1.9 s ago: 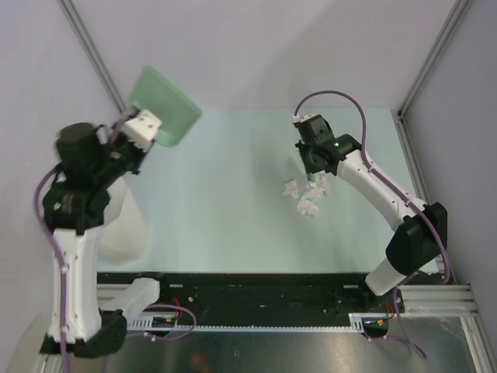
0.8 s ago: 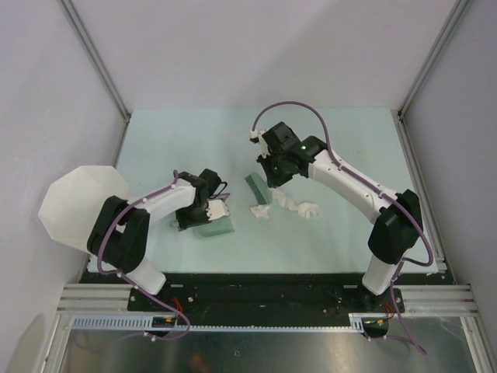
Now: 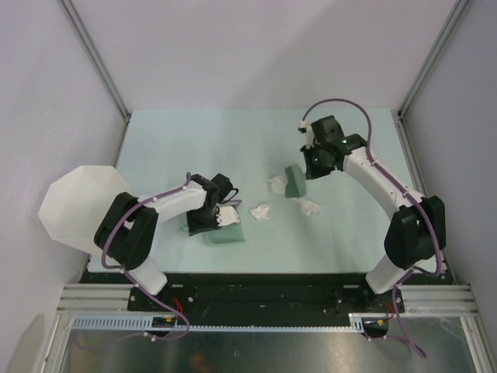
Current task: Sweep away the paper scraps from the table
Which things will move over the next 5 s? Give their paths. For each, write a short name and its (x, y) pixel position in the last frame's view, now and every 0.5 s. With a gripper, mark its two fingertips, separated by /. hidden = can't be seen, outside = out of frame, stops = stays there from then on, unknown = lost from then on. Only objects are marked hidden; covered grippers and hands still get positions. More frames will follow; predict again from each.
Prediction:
green dustpan: (220, 229) (227, 225) (230, 223) (234, 222) (241, 162) (160, 114) (90, 123) (49, 149) (40, 158) (38, 154) (79, 106)
green hand brush: (298, 180) (307, 162) (277, 203) (260, 190) (327, 138) (316, 160) (312, 163) (309, 166) (309, 166) (308, 166) hidden
crumpled white paper scrap: (260, 211) (260, 211) (260, 211) (233, 229) (237, 175) (169, 129) (127, 127) hidden hidden hidden hidden
crumpled white paper scrap: (278, 184) (301, 176) hidden (301, 176) stops
crumpled white paper scrap: (300, 198) (322, 187) hidden (322, 186) stops
crumpled white paper scrap: (311, 207) (329, 205) stops
robot's left gripper: (190, 229)/(191, 235) (197, 225)/(198, 231) (200, 225)/(201, 230) (205, 228)/(206, 233) (214, 181)/(217, 187) (155, 139)/(162, 143) (86, 161)/(96, 162) (16, 201)/(25, 205) outside outside (43, 128)/(50, 135)
robot's right gripper: (309, 177)/(310, 177) (314, 164)/(315, 163) (282, 202)/(283, 202) (271, 187)/(272, 187) (342, 152)/(343, 152) (330, 167)/(331, 166) (328, 169)/(329, 169) (324, 172)/(325, 172) (324, 172)/(325, 172) (328, 171)/(329, 171) (313, 167)/(314, 166)

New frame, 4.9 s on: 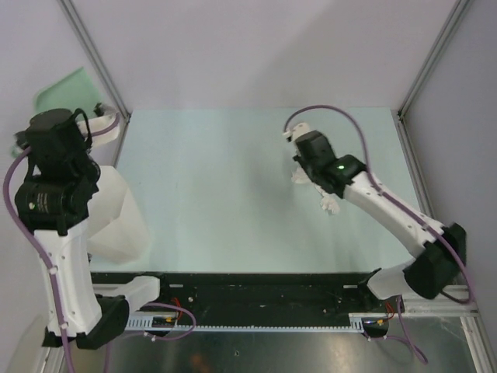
green dustpan: (66, 105) (143, 114) (181, 164) (209, 230) (218, 228) (230, 224) (245, 197) (221, 140) (137, 103) (88, 132) (61, 160)
green hand brush: hidden (281, 186) hidden (296, 191) (278, 207) (253, 204) (270, 158) (324, 126) (305, 152) (297, 158) (292, 161)
crumpled white paper scrap: (301, 176) (298, 182) hidden (256, 221) (252, 222) (233, 226) (241, 194) (213, 142) (136, 111) (103, 143) hidden
robot's left gripper: (25, 134)/(33, 141) (108, 137)/(114, 143) (160, 172)/(163, 178) (176, 234)/(177, 239) (187, 231)/(188, 236) (200, 237)/(201, 241) (221, 216)/(223, 221) (205, 164)/(209, 168) (137, 137)/(144, 139) (78, 173)/(87, 174) (10, 218)/(19, 222)
robot's right gripper: (318, 166)/(318, 165) (284, 192)/(284, 191) (274, 199)/(275, 198) (308, 192)/(309, 192) (284, 203)/(285, 202) (267, 198)/(268, 197) (288, 162)/(289, 162) (341, 144)/(342, 144) (321, 162)/(322, 161) (314, 165)/(315, 164) (308, 168)/(308, 167)

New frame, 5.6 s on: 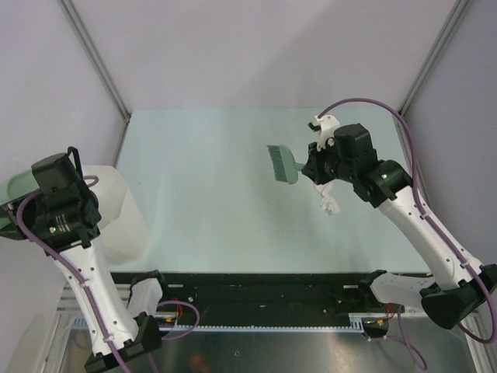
green dustpan: (33, 191) (51, 145) (166, 130) (219, 190) (210, 223) (209, 230) (218, 224) (223, 188) (189, 164) (120, 173) (54, 183)
green hand brush: (286, 164) (294, 159) hidden (296, 166) (259, 175) (259, 173) (240, 198) (281, 155) (314, 126) (308, 135) (302, 145)
narrow white paper scrap: hidden hidden (324, 169) hidden (241, 206) (234, 214) (219, 227) (214, 199) hidden hidden hidden
robot's left gripper: outside outside (148, 145)/(153, 151) (186, 203)/(189, 208) (176, 233)/(178, 238) (176, 236)/(177, 241) (183, 234)/(184, 239) (201, 211)/(203, 216) (163, 153)/(168, 156) (64, 179)/(73, 180) (6, 222)/(14, 228)
robot's right gripper: (305, 170)/(306, 169) (317, 162)/(318, 162) (349, 158)/(350, 158) (306, 168)/(307, 168) (273, 170)/(273, 170) (276, 175)/(277, 174) (244, 198)/(245, 197) (296, 150)/(297, 150) (331, 147)/(332, 147) (328, 153)/(329, 153) (319, 154)/(320, 154)

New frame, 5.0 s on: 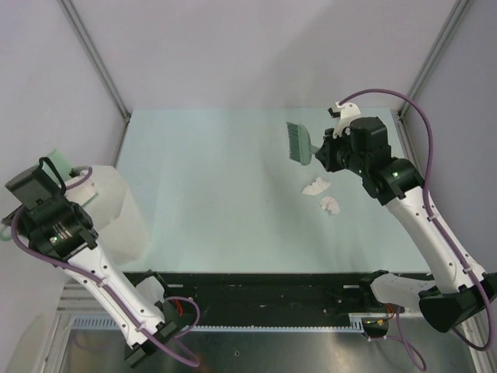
green dustpan: (54, 183) (27, 202) (23, 175) (76, 117) (216, 172) (223, 216) (226, 225) (232, 221) (228, 190) (214, 142) (142, 122)
green hand brush: (302, 145) (301, 147) (303, 147) hidden (333, 184) (277, 180) (277, 181) (260, 200) (282, 184) (319, 160) (322, 159)
crumpled white paper scrap: (315, 187) (315, 187) (315, 187) (315, 187) (310, 190) (274, 207) (261, 214) (238, 227) (228, 201) (213, 157) (147, 142)
robot's left gripper: (8, 220)/(16, 226) outside outside (32, 130)/(40, 137) (185, 183)/(186, 189) (192, 218)/(193, 223) (199, 225)/(199, 230) (204, 222)/(204, 227) (216, 219)/(217, 224) (212, 172)/(215, 177) (132, 157)/(140, 160)
robot's right gripper: (319, 154)/(320, 153) (318, 156)/(319, 155) (322, 154)/(323, 154) (344, 170)/(345, 169) (331, 180)/(332, 180) (285, 181)/(286, 181) (306, 183)/(307, 182) (266, 197)/(267, 197) (295, 169)/(296, 168) (349, 155)/(350, 155) (335, 165)/(336, 165)

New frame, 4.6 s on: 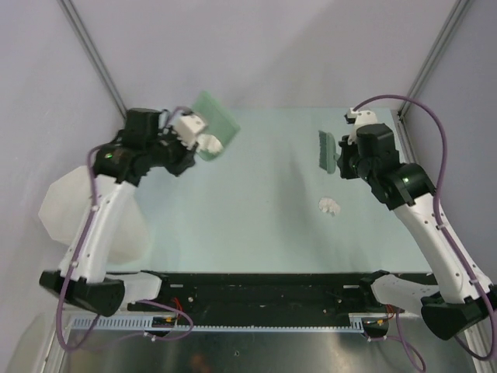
green dustpan: (210, 127) (120, 132) (67, 163) (59, 184) (49, 176) (39, 141) (110, 140) (211, 188) (233, 221) (245, 225) (242, 196)
green hand brush: (330, 153) (319, 160) (309, 163) (301, 165) (313, 165) (345, 172) (335, 193) (306, 190) (293, 198) (282, 197) (306, 168)
crumpled white paper scrap: (209, 144) (117, 152) (53, 172) hidden hidden hidden hidden hidden hidden hidden hidden
crumpled white paper scrap: (329, 205) (329, 205) (329, 205) (329, 205) (329, 205) (329, 205) (312, 209) (287, 215) (274, 216) (258, 218) (239, 202)
robot's left gripper: (191, 158)/(195, 162) (107, 169)/(116, 172) (28, 210)/(37, 214) (17, 211)/(21, 220) (13, 204)/(15, 213) outside (85, 155)/(88, 161) (181, 194)/(182, 200) (206, 231)/(206, 237) (211, 229)/(212, 234) (221, 208)/(223, 212)
robot's right gripper: (341, 162)/(342, 161) (332, 168)/(333, 167) (321, 169)/(322, 168) (316, 171)/(317, 170) (316, 171)/(317, 170) (353, 177)/(354, 177) (337, 197)/(338, 197) (313, 190)/(314, 190) (327, 194)/(328, 193) (278, 202)/(279, 202) (338, 166)/(339, 166)

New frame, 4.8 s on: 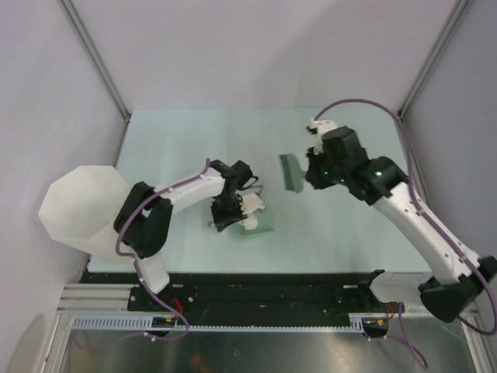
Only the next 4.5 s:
green dustpan: (252, 218) (220, 143) (104, 132) (41, 158) (26, 177) (30, 159) (54, 104) (198, 118) (236, 162) (238, 180)
green hand brush: (295, 173) (331, 158) (323, 169) (313, 173) (309, 173) (308, 172) (308, 172) (318, 169) (325, 169) (325, 170)
crumpled white paper scrap: (249, 221) (215, 155) (113, 149) hidden hidden (95, 212) hidden hidden hidden hidden
robot's left gripper: (219, 225)/(220, 230) (201, 171)/(204, 176) (95, 160)/(102, 163) (12, 205)/(21, 209) outside outside outside/(2, 139) (171, 137)/(176, 142) (213, 183)/(217, 186) (215, 196)/(220, 199)
robot's right gripper: (309, 177)/(310, 176) (343, 165)/(344, 165) (333, 175)/(334, 175) (325, 176)/(326, 176) (320, 177)/(321, 177) (320, 177)/(321, 176) (320, 176)/(321, 176) (332, 174)/(333, 173) (335, 174)/(336, 174) (336, 176)/(337, 175)

